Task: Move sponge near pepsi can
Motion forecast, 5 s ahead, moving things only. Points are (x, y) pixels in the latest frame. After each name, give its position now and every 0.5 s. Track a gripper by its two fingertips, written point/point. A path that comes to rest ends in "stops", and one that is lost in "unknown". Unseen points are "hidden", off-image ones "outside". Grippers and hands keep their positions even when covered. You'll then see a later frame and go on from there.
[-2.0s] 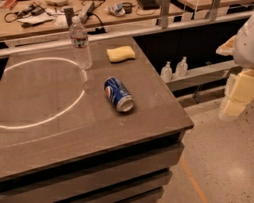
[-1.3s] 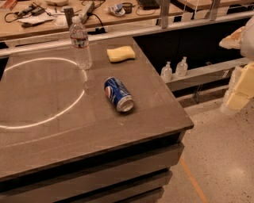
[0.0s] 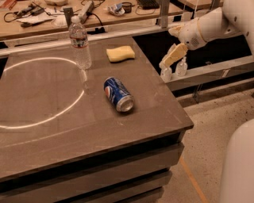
robot gripper: (162, 67)/(169, 31) (155, 63)/(170, 29) (149, 59)/(170, 28) (137, 59)/(163, 33) (132, 59)/(157, 34) (133, 61)/(154, 34) (136, 65)/(154, 39) (135, 68)/(153, 43) (131, 68)/(148, 43) (126, 67)/(142, 42) (122, 65)/(136, 44)

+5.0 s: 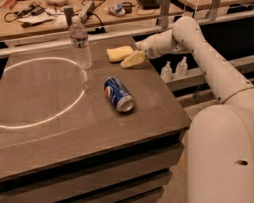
yellow sponge: (121, 54) (119, 55) (116, 55) (116, 55) (118, 54) (123, 56) (131, 60) (135, 63) (138, 68) (141, 71) (144, 74)
robot gripper: (122, 65)/(136, 44) (122, 64)/(132, 47) (121, 62)/(128, 50) (122, 60)/(126, 52) (125, 59)/(129, 50) (130, 61)/(135, 51) (138, 65)/(143, 54) (143, 68)/(148, 57) (146, 74)/(151, 62) (149, 77)/(154, 65) (152, 80)/(157, 68)

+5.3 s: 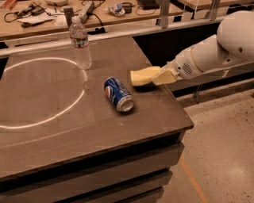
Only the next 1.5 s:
yellow sponge: (146, 76) (148, 78) (149, 79) (150, 80)
robot gripper: (154, 82)/(159, 70) (156, 84)/(168, 67) (158, 86)/(177, 64) (159, 87)/(183, 62)

